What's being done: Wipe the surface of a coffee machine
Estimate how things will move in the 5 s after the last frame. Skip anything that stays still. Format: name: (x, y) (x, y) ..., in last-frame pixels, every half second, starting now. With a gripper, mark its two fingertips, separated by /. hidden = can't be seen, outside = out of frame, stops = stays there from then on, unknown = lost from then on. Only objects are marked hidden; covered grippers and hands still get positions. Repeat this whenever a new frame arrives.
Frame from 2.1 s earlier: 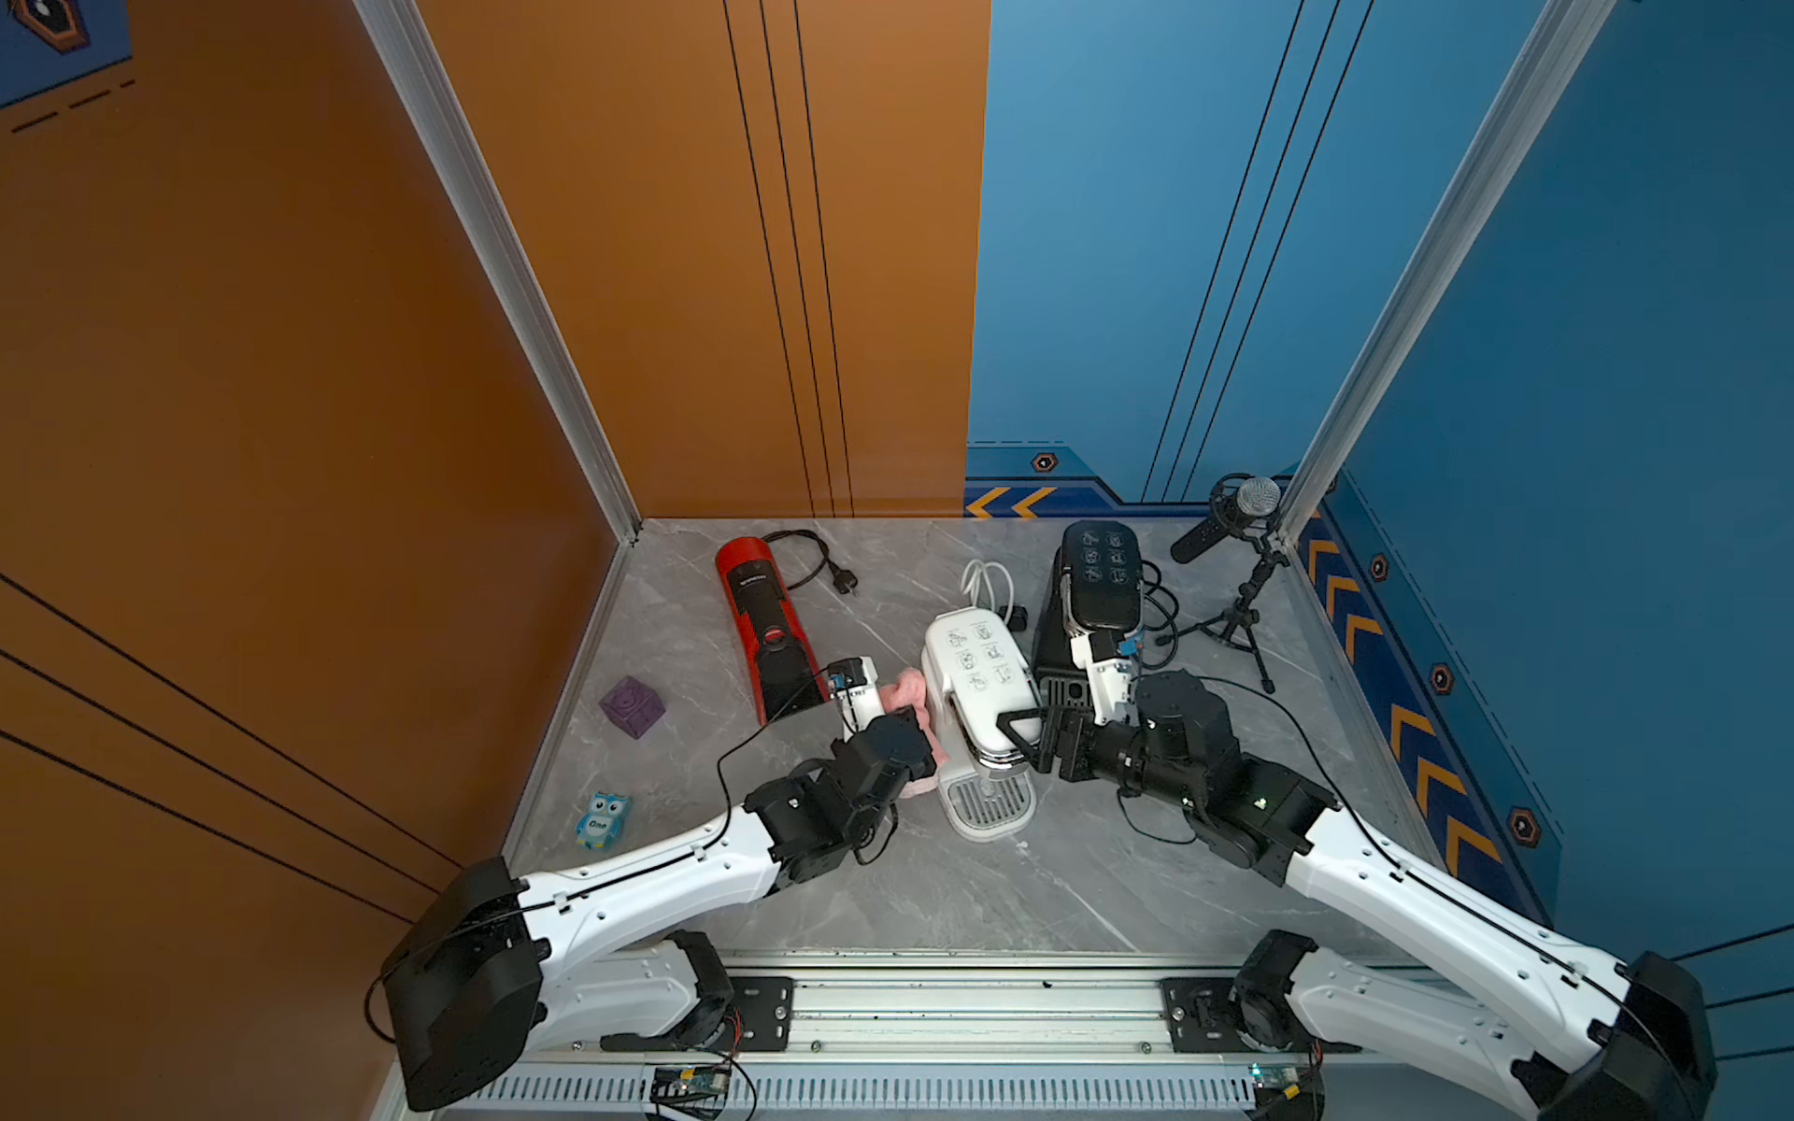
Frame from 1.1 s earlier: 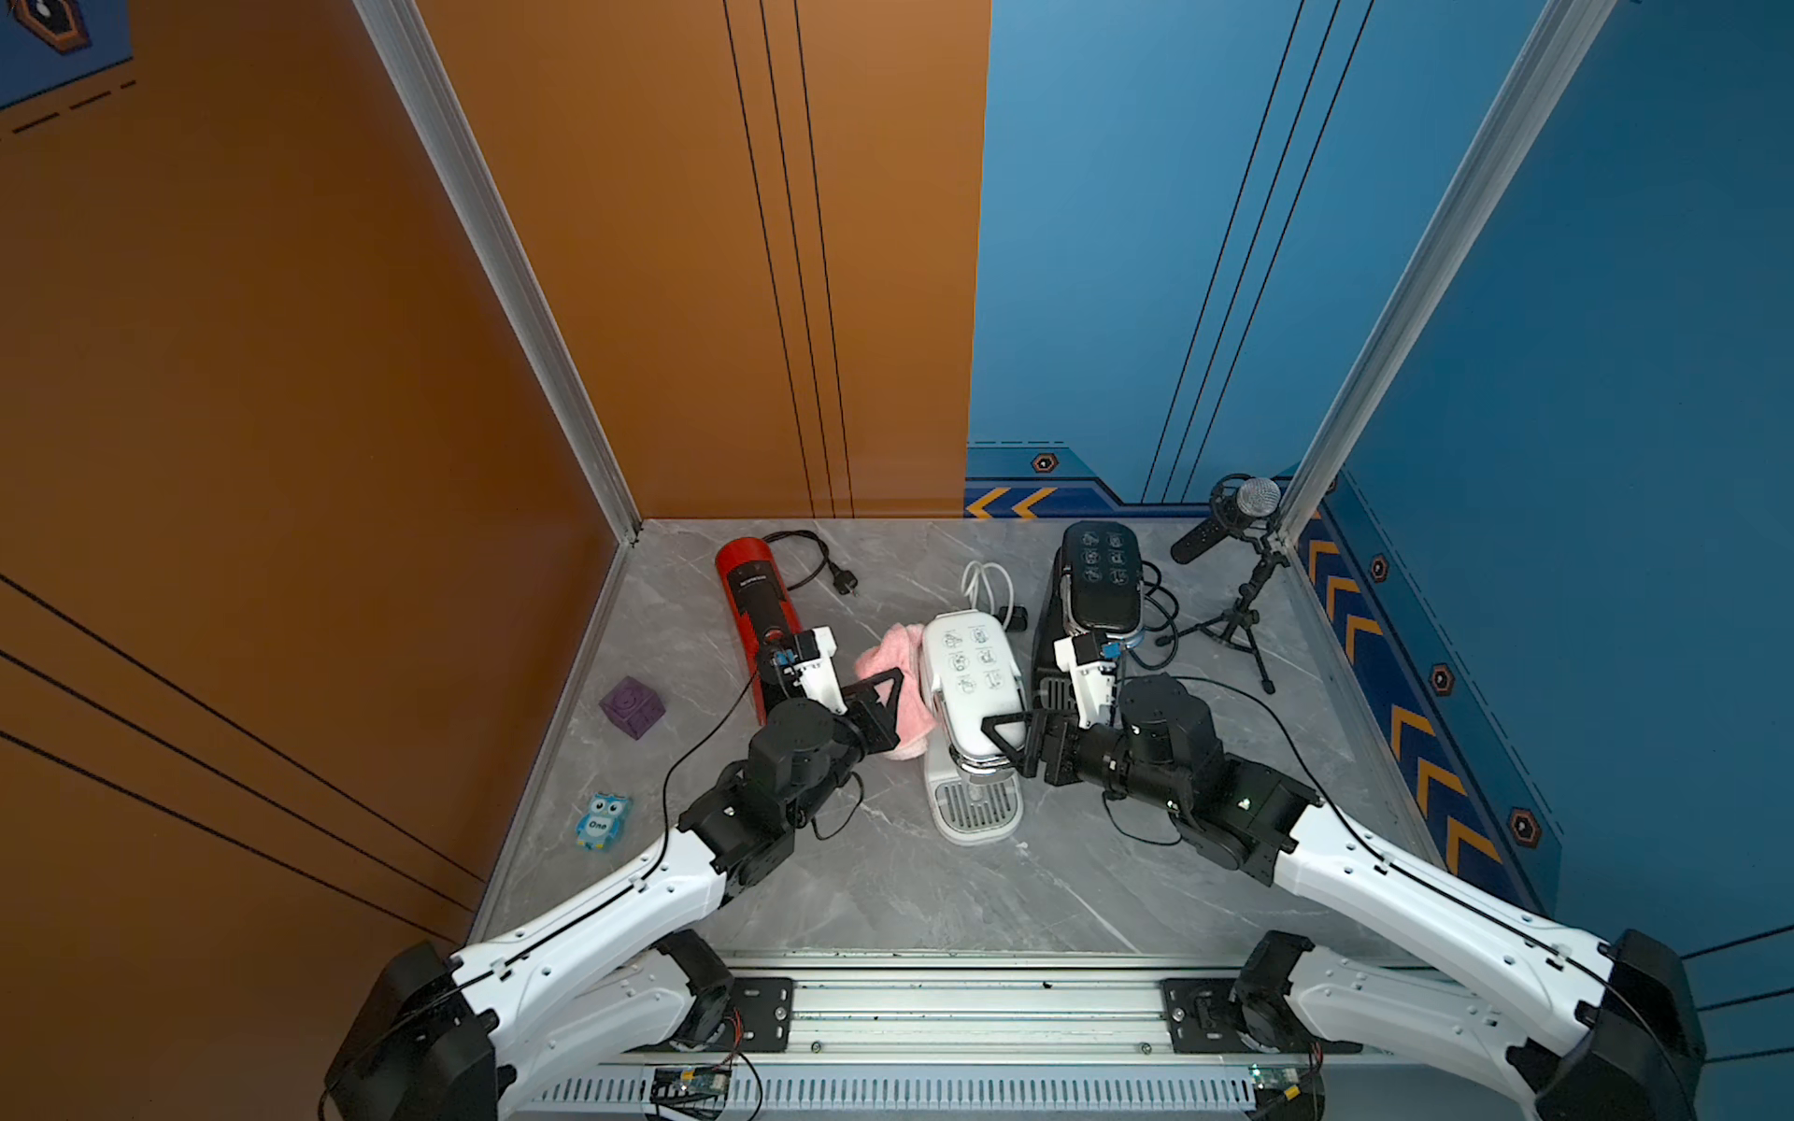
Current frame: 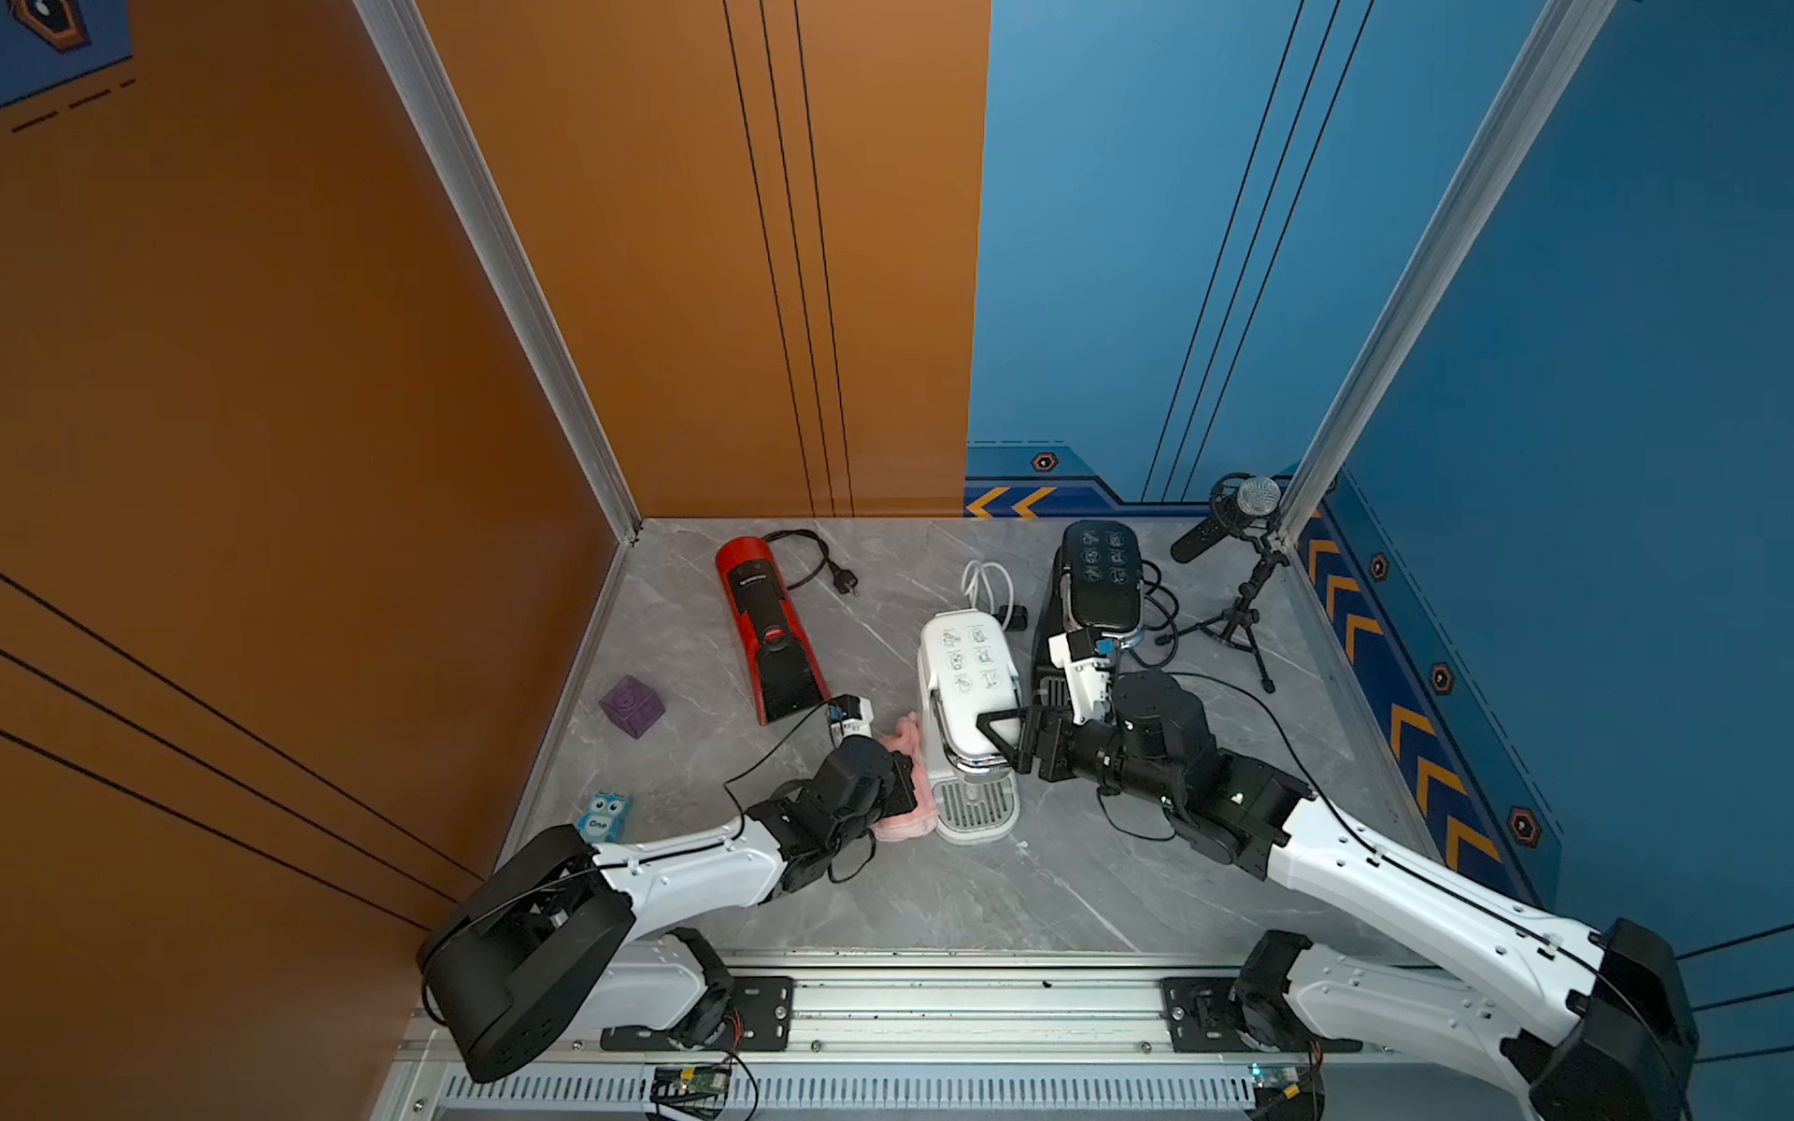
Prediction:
pink cloth: (905, 779) (890, 732) (904, 786) (854, 759) (870, 677) (912, 642) (934, 641) (955, 663) (1007, 696) (1016, 748) (990, 797)
robot's left gripper: (906, 764)/(911, 762) (892, 714)/(896, 714) (914, 772)/(920, 772) (852, 745)/(857, 744) (855, 654)/(860, 653) (910, 618)/(912, 617) (922, 620)/(925, 620) (938, 634)/(944, 633) (911, 658)/(941, 649) (932, 651)/(982, 657) (925, 672)/(986, 695)
robot's right gripper: (978, 725)/(1014, 724) (978, 723)/(1015, 722) (975, 716)/(1011, 716) (1004, 726)/(1047, 726) (1012, 704)/(1057, 692) (936, 679)/(974, 662) (909, 665)/(929, 659) (930, 673)/(932, 673) (997, 696)/(999, 694) (1017, 801)/(1021, 799) (988, 809)/(993, 807)

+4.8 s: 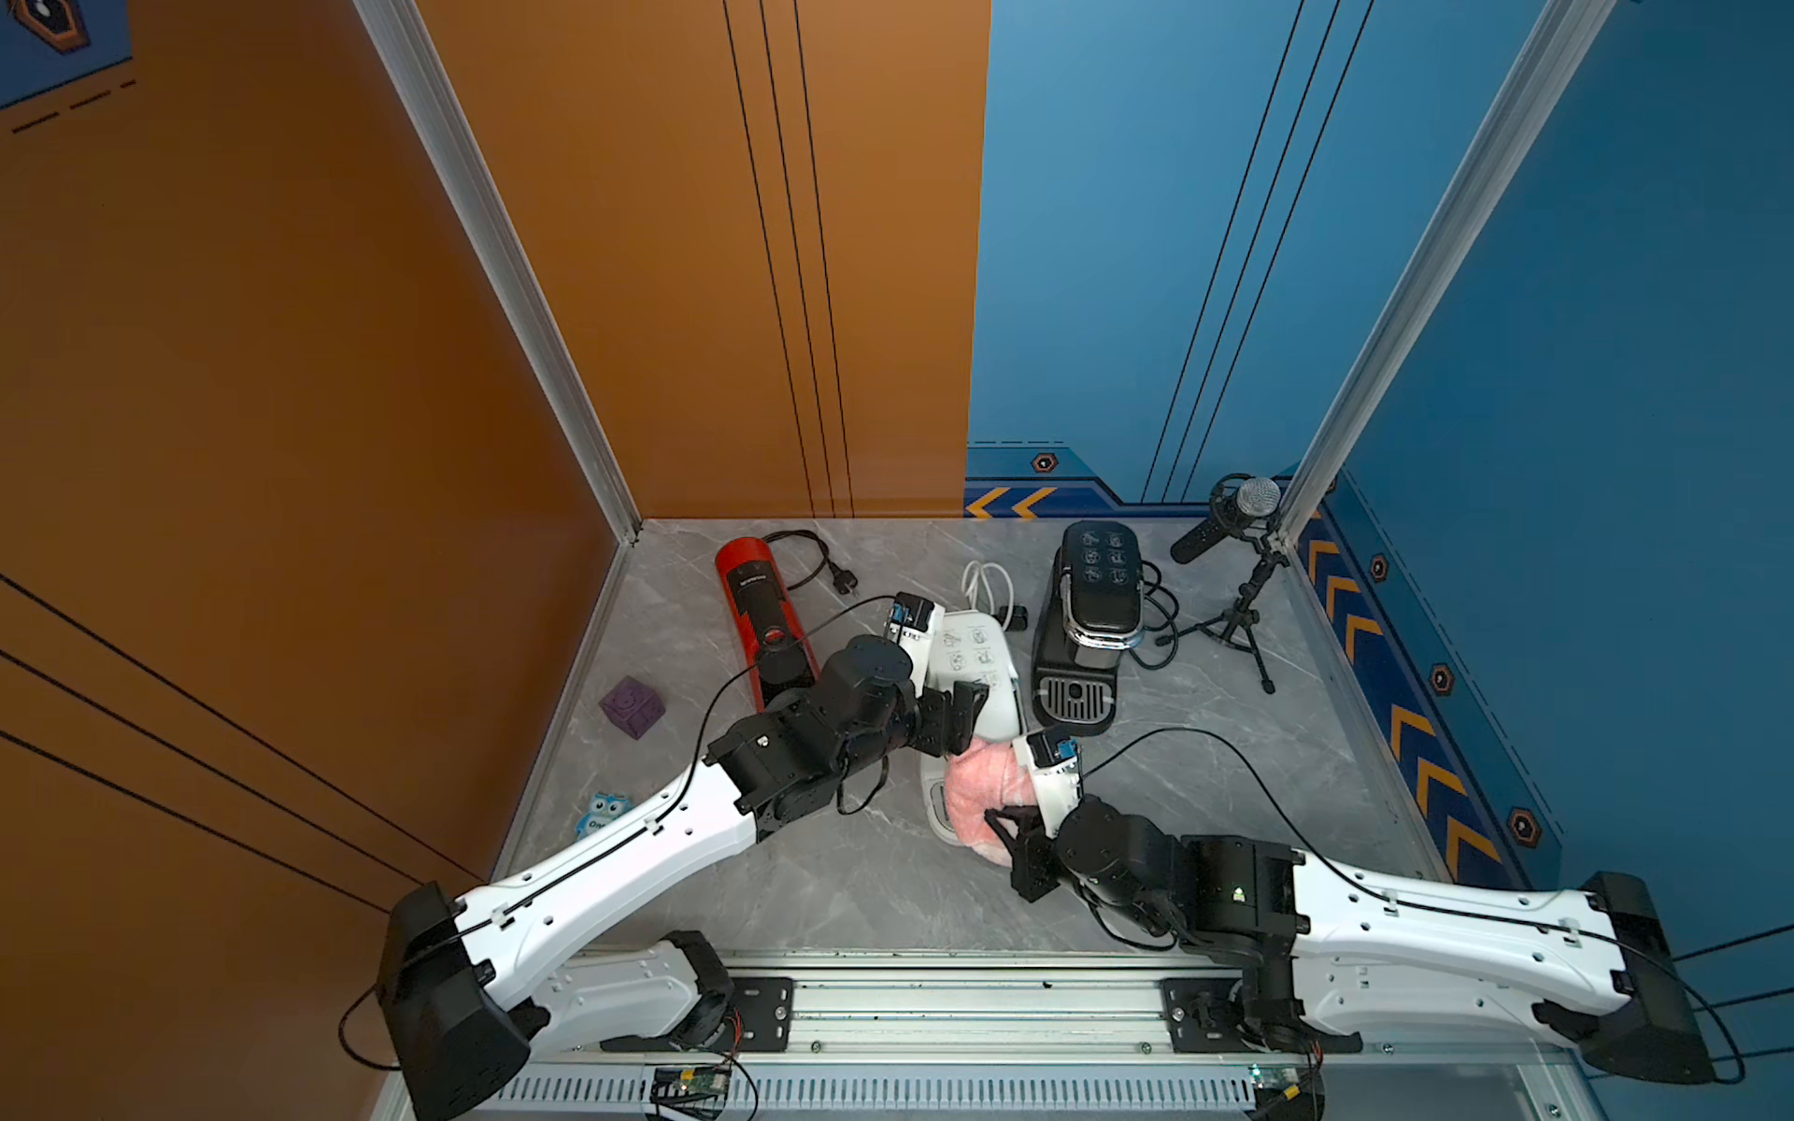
pink cloth: (987, 796) (995, 799) (1009, 793) (1028, 783) (1047, 773) (1023, 792) (988, 819) (979, 820) (976, 814) (955, 813) (953, 813)
robot's right gripper: (988, 812)/(993, 810) (995, 802)/(1000, 801) (1007, 801)/(1012, 800) (975, 807)/(980, 806) (1044, 782)/(1048, 783) (988, 790)/(991, 790) (960, 809)/(963, 808) (1032, 762)/(1035, 762) (975, 797)/(978, 797) (947, 791)/(949, 791) (958, 779)/(960, 779)

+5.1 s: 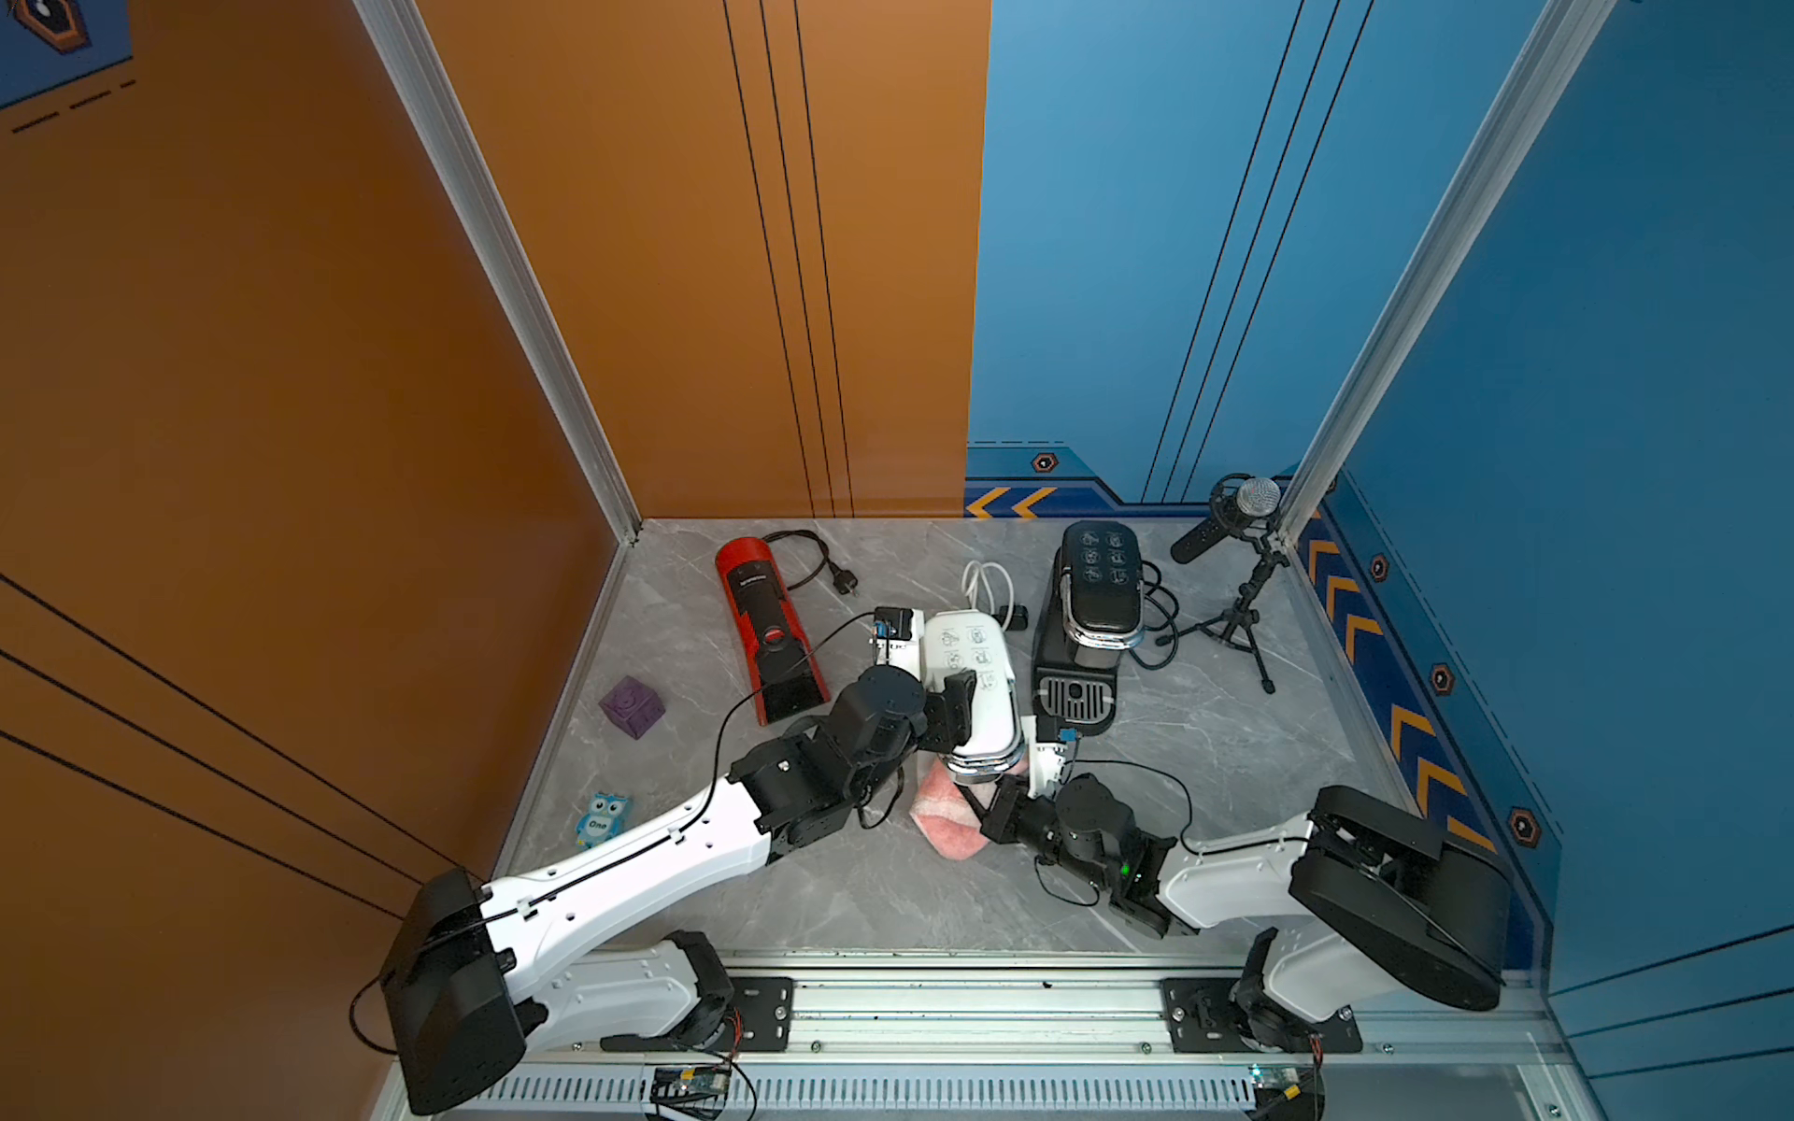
pink cloth: (953, 813) (960, 812) (949, 816) (942, 814) (942, 810) (943, 808) (946, 812) (950, 815) (987, 808) (1019, 798) (979, 810)
robot's right gripper: (959, 776)/(962, 776) (985, 769)/(988, 769) (941, 784)/(944, 784) (963, 773)/(966, 774) (970, 764)/(973, 765) (952, 766)/(955, 767) (1003, 763)/(1006, 764) (958, 782)/(961, 783) (988, 780)/(991, 782) (1005, 785)/(1009, 786) (966, 794)/(969, 796)

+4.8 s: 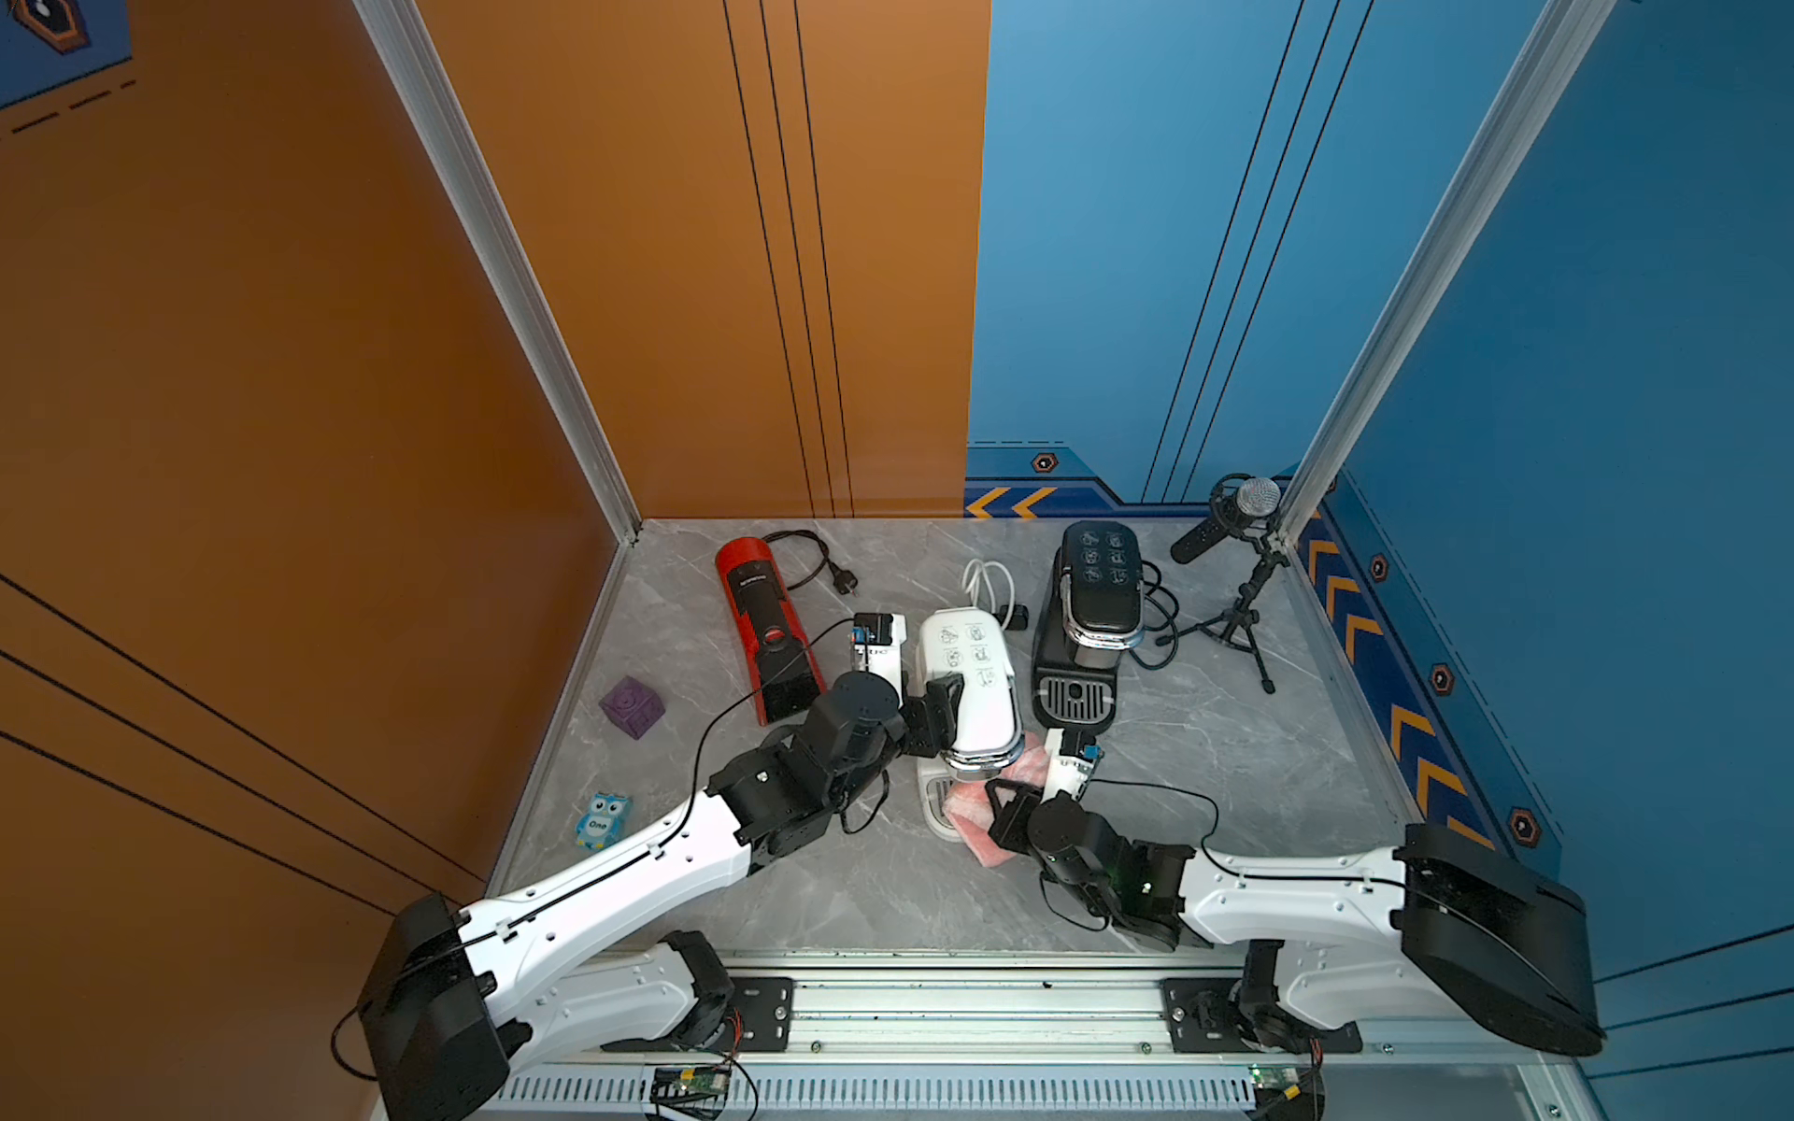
pink cloth: (995, 804) (956, 818) (1018, 832) (1028, 846) (994, 839) (966, 785) (953, 748) (968, 754) (1069, 780) (1189, 810) (1204, 808)
white coffee machine: (967, 720) (967, 720) (967, 720) (967, 720) (954, 702) (924, 658) (903, 634) stops
robot's left gripper: (909, 680)/(961, 685) (910, 678)/(962, 682) (907, 678)/(958, 682) (900, 678)/(951, 681) (891, 674)/(942, 676) (886, 674)/(939, 675) (844, 733)/(897, 737) (830, 751)/(884, 755) (848, 768)/(915, 785) (921, 772)/(992, 809) (945, 765)/(1016, 806)
robot's right gripper: (990, 784)/(993, 785) (950, 801)/(953, 803) (1023, 806)/(1027, 809) (1048, 848)/(1052, 850) (989, 842)/(992, 843) (966, 772)/(969, 774) (948, 732)/(951, 734) (960, 739)/(964, 741) (1071, 777)/(1076, 779) (1175, 782)/(1206, 810) (1196, 800)/(1236, 849)

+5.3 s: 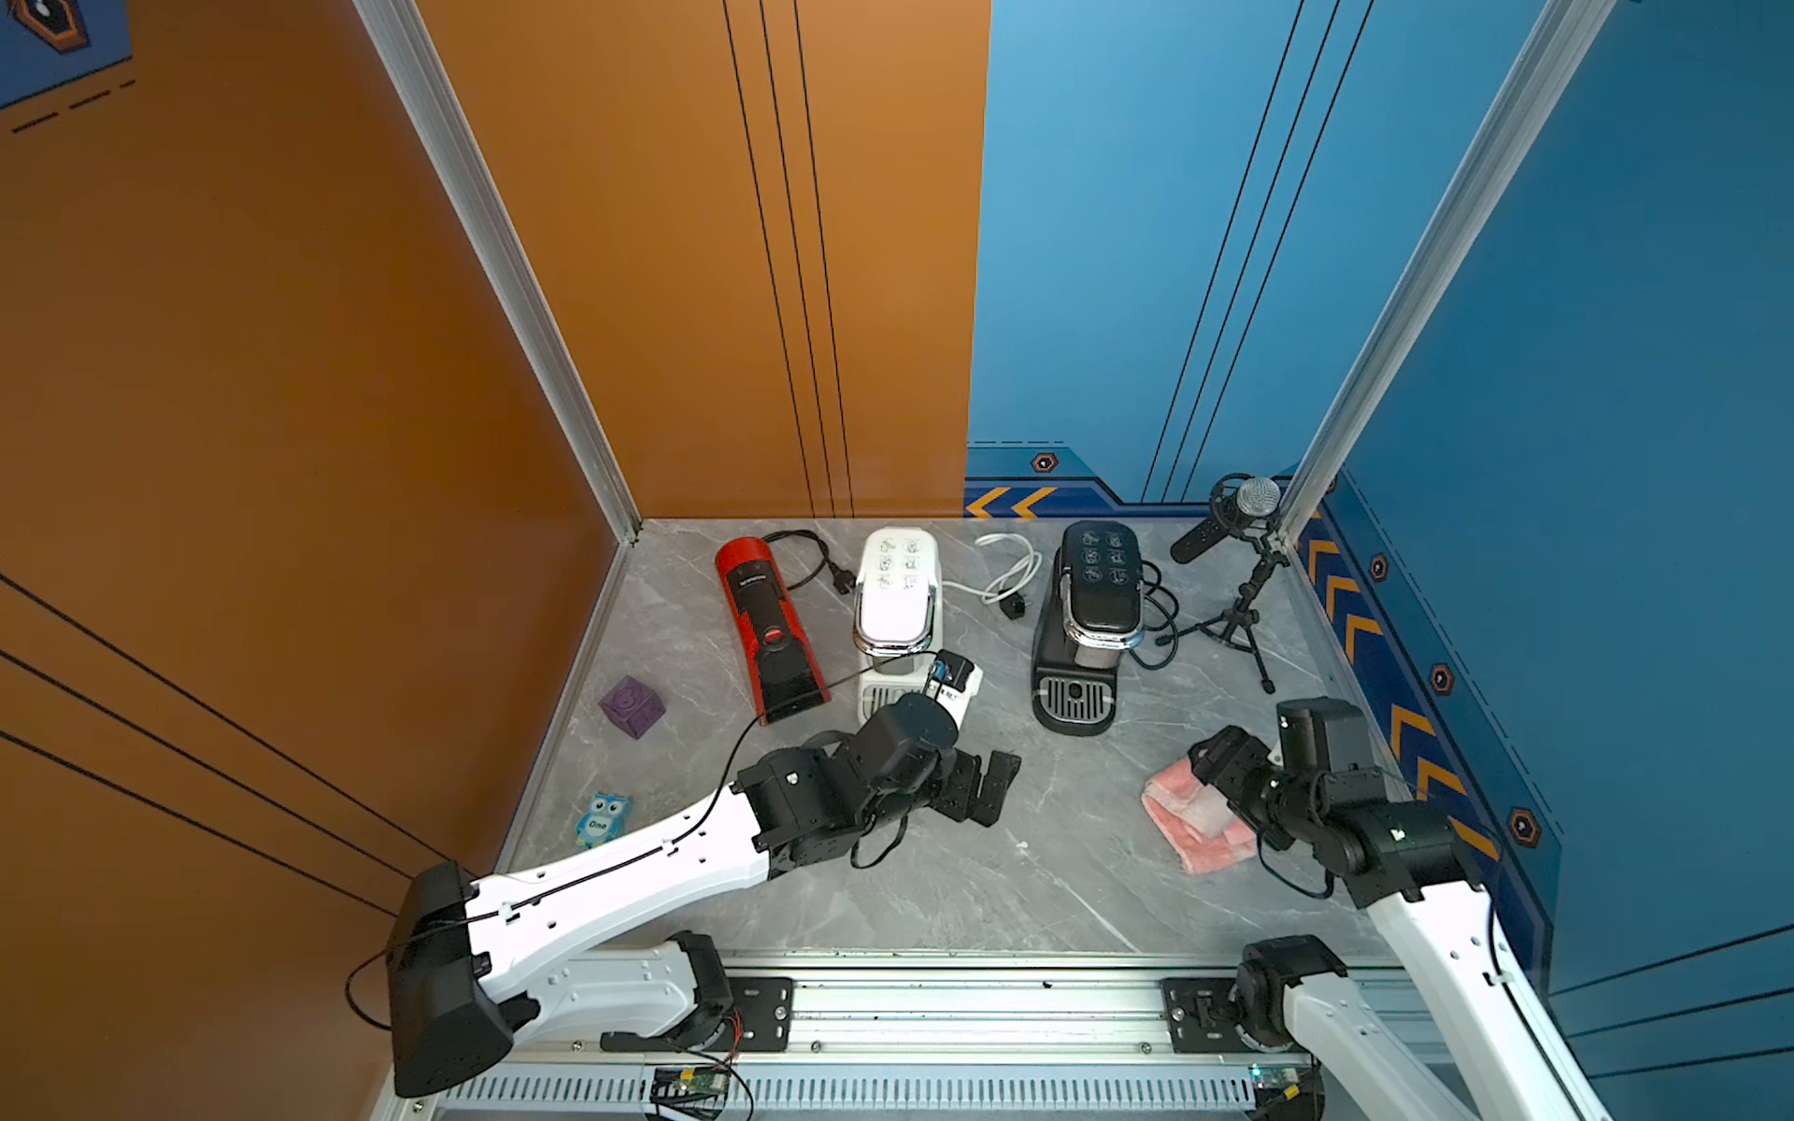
black coffee machine: (1088, 625) (1088, 625) (1088, 625) (1088, 625) (1088, 631) (1089, 652) (1082, 682) stops
robot's left gripper: (945, 728)/(1018, 762) (1003, 626)/(1072, 640) (1050, 669)/(1115, 696) (1047, 676)/(1107, 711) (1035, 662)/(1095, 696) (1030, 662)/(1090, 695) (995, 684)/(1057, 720) (962, 689)/(1028, 723) stops
robot's right gripper: (1191, 751)/(1235, 794) (1171, 596)/(1209, 627) (1116, 499)/(1145, 519) (1092, 506)/(1115, 522) (1084, 518)/(1103, 532) (1089, 543)/(1106, 556) (1084, 568)/(1104, 582) (1091, 585)/(1114, 602) (1096, 585)/(1123, 604) (1175, 594)/(1215, 620) (1242, 739)/(1295, 779)

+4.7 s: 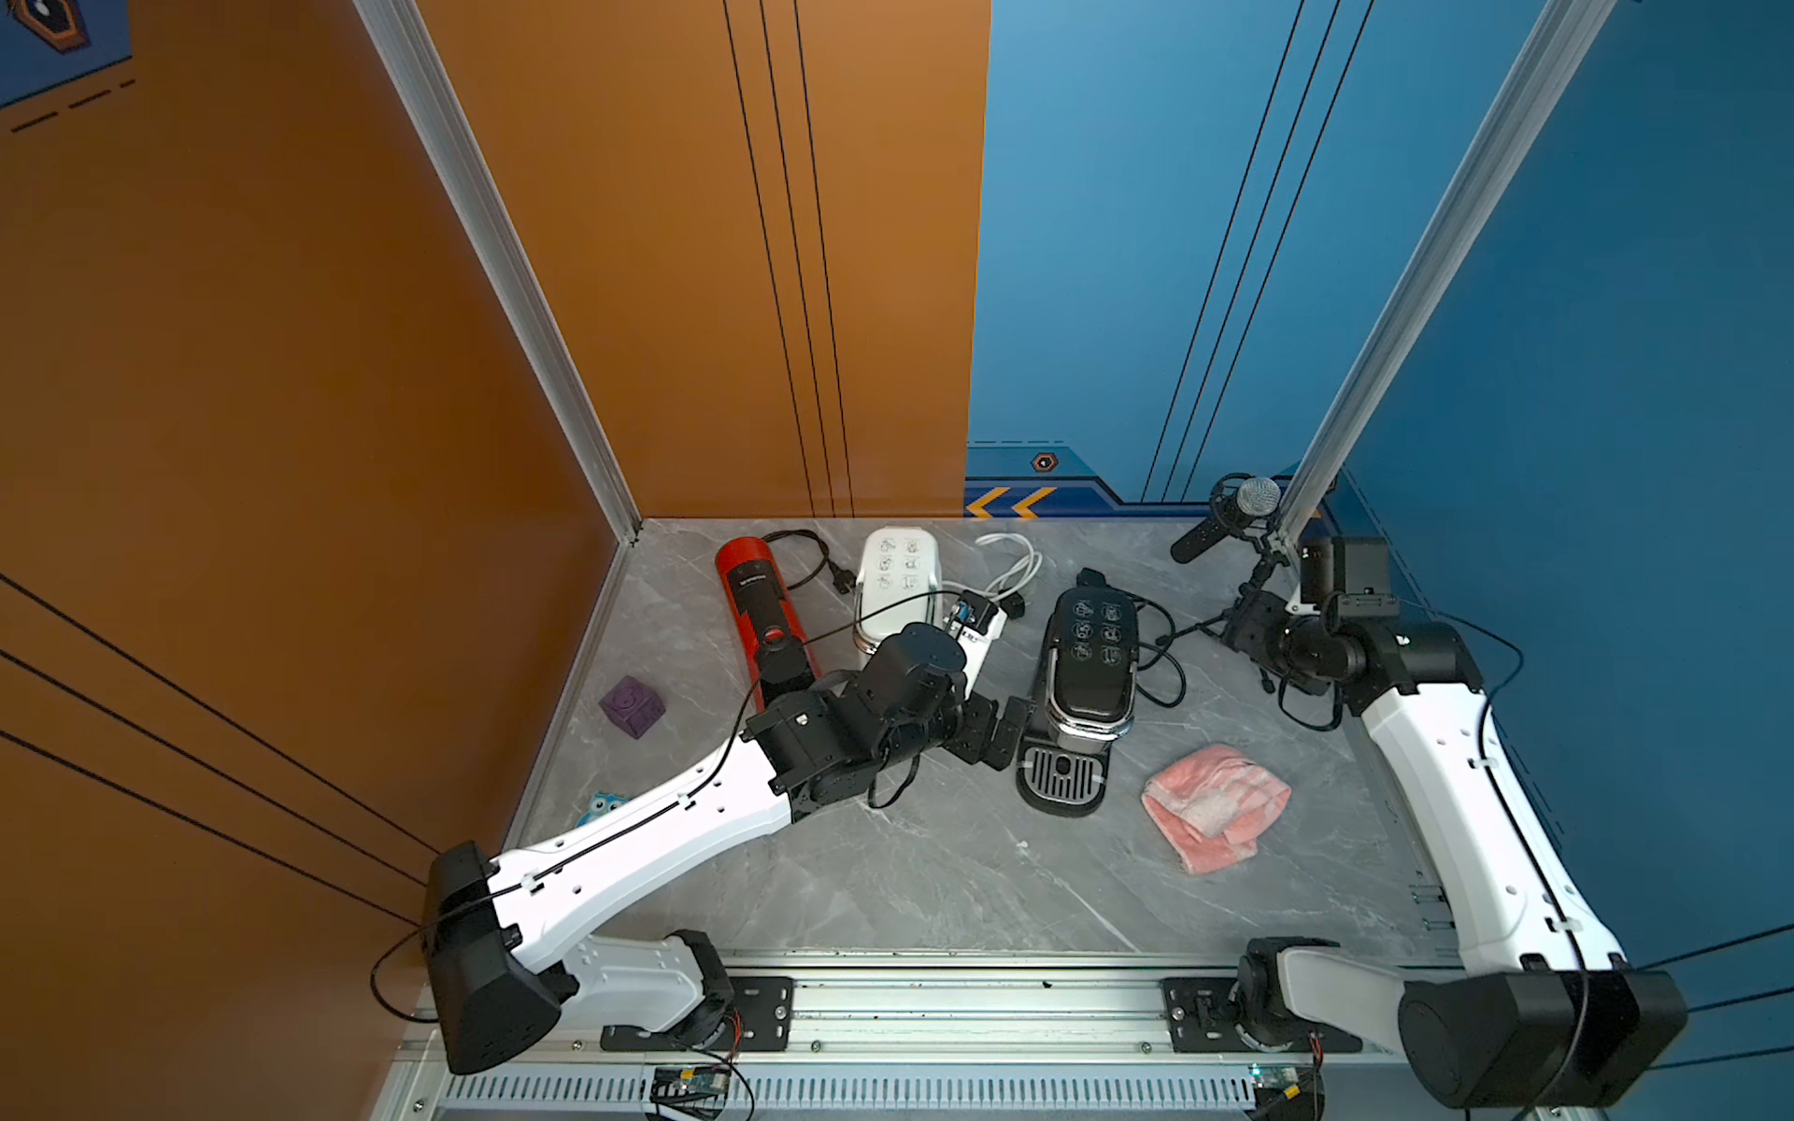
pink cloth: (1214, 807) (1212, 807) (1210, 806) (1210, 783) (1215, 730) (1220, 677) (1158, 653) (1111, 613) (1118, 587) (1123, 626) (1121, 618)
robot's right gripper: (1230, 624)/(1273, 651) (1218, 783)/(1272, 833) (1207, 787)/(1252, 840) (1224, 793)/(1237, 808) (1239, 775)/(1249, 786) (1259, 697)/(1270, 709) (1117, 652)/(1129, 656) (1107, 606)/(1120, 610) (1126, 581)/(1139, 586) (1135, 639)/(1148, 643) (1105, 589)/(1117, 592)

